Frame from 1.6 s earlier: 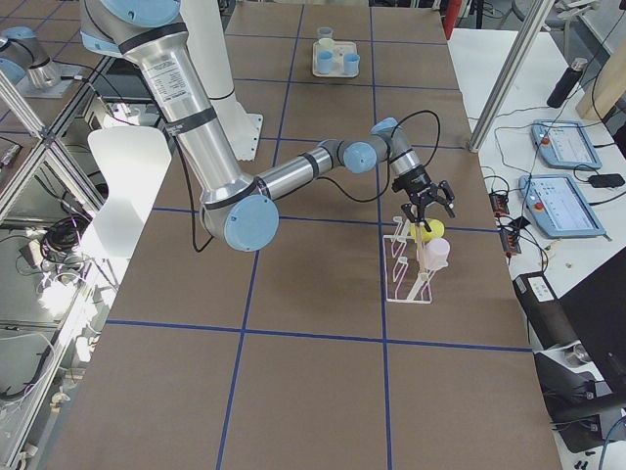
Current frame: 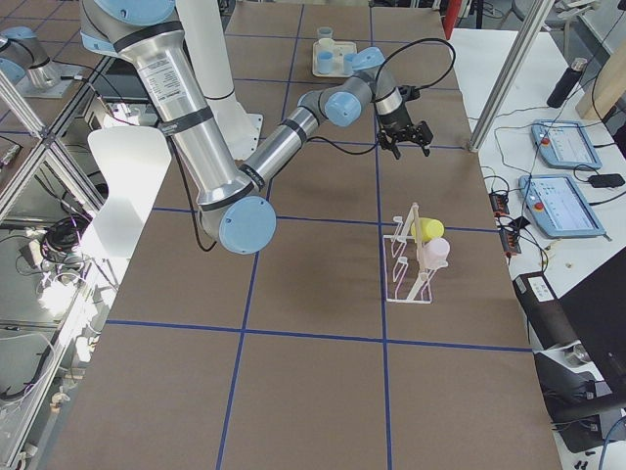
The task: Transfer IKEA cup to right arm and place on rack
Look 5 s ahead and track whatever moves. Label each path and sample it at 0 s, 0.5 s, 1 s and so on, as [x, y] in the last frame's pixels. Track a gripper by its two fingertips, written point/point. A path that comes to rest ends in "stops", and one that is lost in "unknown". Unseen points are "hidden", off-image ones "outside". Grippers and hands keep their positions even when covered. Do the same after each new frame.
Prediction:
light blue cup: [351, 65] hidden hidden hidden [351, 65] [354, 58] [357, 52] [362, 39] [359, 32] [342, 39] [337, 49]
robot's left gripper: [380, 0]/[373, 7] [374, 16]/[368, 24] [369, 30]/[363, 40] [363, 45]/[357, 53] [358, 50]/[353, 56] [355, 53]/[355, 54] [362, 45]/[362, 45] [369, 29]/[369, 29] [365, 22]/[365, 22] [345, 36]/[345, 36] [336, 47]/[336, 47]
robot's right gripper: [392, 150]/[416, 151] [360, 111]/[376, 124] [347, 98]/[361, 113] [345, 98]/[359, 113] [345, 99]/[359, 114] [344, 99]/[358, 114] [344, 92]/[359, 107] [334, 83]/[351, 97] [325, 80]/[345, 88] [324, 78]/[346, 82] [322, 73]/[344, 78]

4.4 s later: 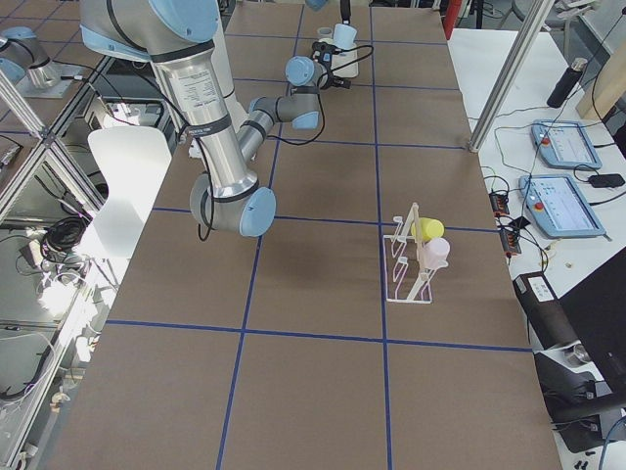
light blue cup: [343, 37] [338, 48] [334, 55] [334, 56] [334, 57] [334, 58] [335, 59] [337, 61] [340, 63] [362, 80] [398, 113]
robot's left gripper: [347, 34]/[347, 34] [336, 46]/[336, 46] [335, 50]/[334, 49] [335, 53]/[335, 52] [334, 55]/[334, 55] [334, 55]/[334, 55] [334, 57]/[334, 57] [333, 56]/[333, 56] [335, 55]/[333, 48] [347, 47]/[343, 42] [371, 28]/[364, 31]
robot's right gripper: [324, 78]/[346, 83] [322, 74]/[344, 78] [321, 72]/[343, 76] [319, 70]/[341, 75] [319, 70]/[341, 75] [320, 70]/[340, 74] [320, 69]/[339, 73] [321, 71]/[337, 75] [323, 73]/[339, 77] [356, 92]/[372, 95] [391, 124]/[410, 120]

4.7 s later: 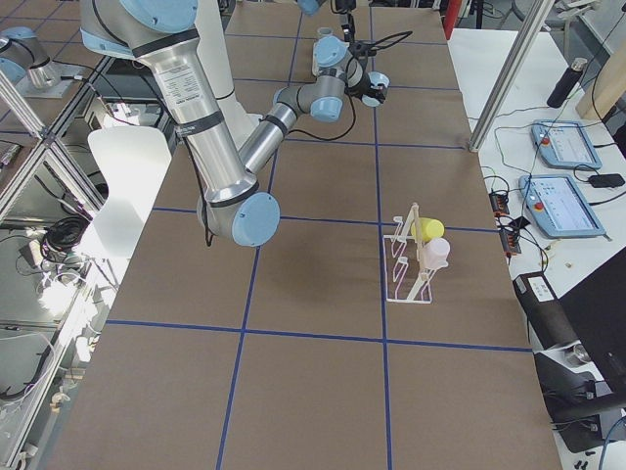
light blue cup: [375, 89] [414, 130] [440, 168] [452, 199] [459, 228] [460, 247] [455, 254] [449, 260] [447, 263] stops
robot's left gripper: [358, 42]/[353, 40] [376, 17]/[368, 22] [379, 7]/[370, 14] stops
robot's right gripper: [370, 104]/[388, 104] [405, 140]/[426, 131] [437, 183]/[458, 169] [470, 230]/[490, 215] [469, 252]/[487, 236] [460, 258]/[477, 244] [453, 266]/[469, 252] [448, 270]/[465, 256] [447, 271]/[464, 258] stops

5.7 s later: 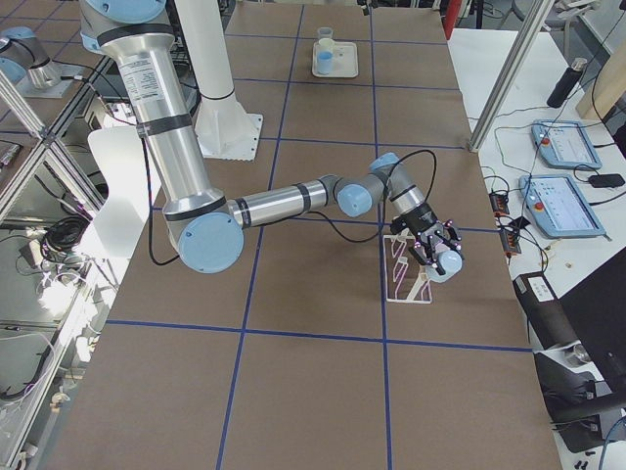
robot's left gripper: [377, 7]/[368, 14] [377, 7]/[368, 14] [376, 8]/[367, 14] [376, 8]/[367, 14] [376, 7]/[367, 13] [377, 6]/[368, 12] [378, 2]/[370, 9] [373, 0]/[365, 9] [359, 2]/[353, 11] [347, 6]/[340, 15] [340, 14]/[334, 23]
robot's right gripper: [444, 275]/[460, 262] [441, 276]/[458, 263] [440, 277]/[457, 264] [440, 274]/[459, 260] [440, 266]/[463, 248] [450, 225]/[475, 202] [425, 193]/[455, 177] [386, 147]/[411, 153] [362, 122]/[383, 134] [357, 118]/[378, 130] [357, 116]/[377, 129]

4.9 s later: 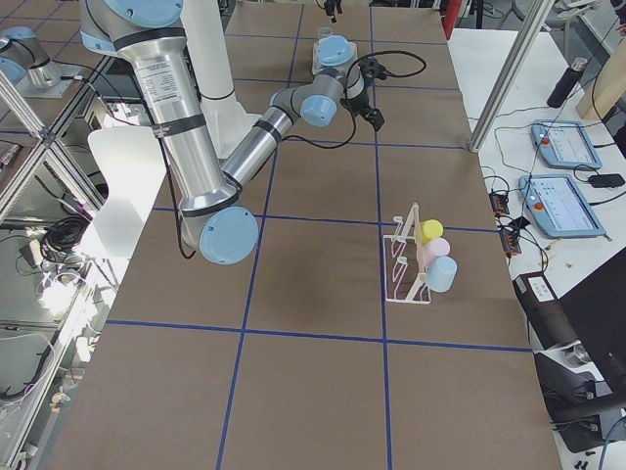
grey cup: [325, 37] [325, 37] [325, 37] [331, 32] [339, 25] [344, 21] hidden hidden hidden [351, 20] [345, 31]
robot's left gripper: [342, 12]/[336, 20] [337, 19]/[331, 27] [335, 24]/[330, 30] [333, 28]/[332, 29] [336, 24]/[336, 24] outside outside outside [361, 0]/outside [353, 20]/[353, 20] [346, 34]/[346, 33]
robot's right gripper: [357, 116]/[377, 129] [357, 116]/[377, 129] [357, 116]/[377, 129] [357, 116]/[377, 129] [357, 115]/[377, 128] [354, 107]/[375, 118] [344, 96]/[366, 105] [335, 73]/[358, 82] [328, 66]/[350, 74] [325, 63]/[347, 72] [324, 58]/[346, 67]

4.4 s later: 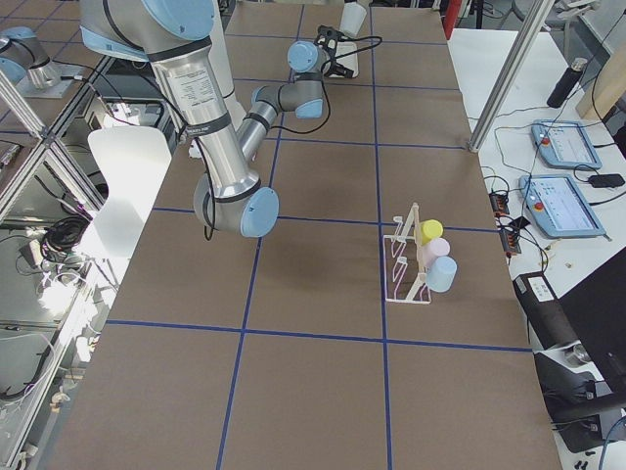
grey cup: [352, 19] [346, 30] [343, 38] [342, 44] [341, 46] [341, 47] [347, 51] [356, 60] [374, 96] [387, 137] [397, 180]
robot's left gripper: [354, 18]/[354, 17] [347, 32]/[347, 32] [343, 40]/[343, 39] [342, 44]/[342, 44] [342, 47]/[342, 47] [341, 47]/[341, 47] [342, 45]/[343, 40] [359, 33]/[359, 28] [376, 13]/[372, 17] [379, 7]/[374, 12] [379, 6]/[374, 12]
robot's right gripper: [326, 64]/[348, 72] [324, 59]/[346, 67] [323, 57]/[346, 66] [323, 58]/[346, 66] [323, 57]/[346, 65] [327, 58]/[343, 64] [329, 59]/[345, 65] [346, 74]/[363, 78] [372, 108]/[390, 106] [387, 159]/[408, 149] [396, 202]/[416, 188]

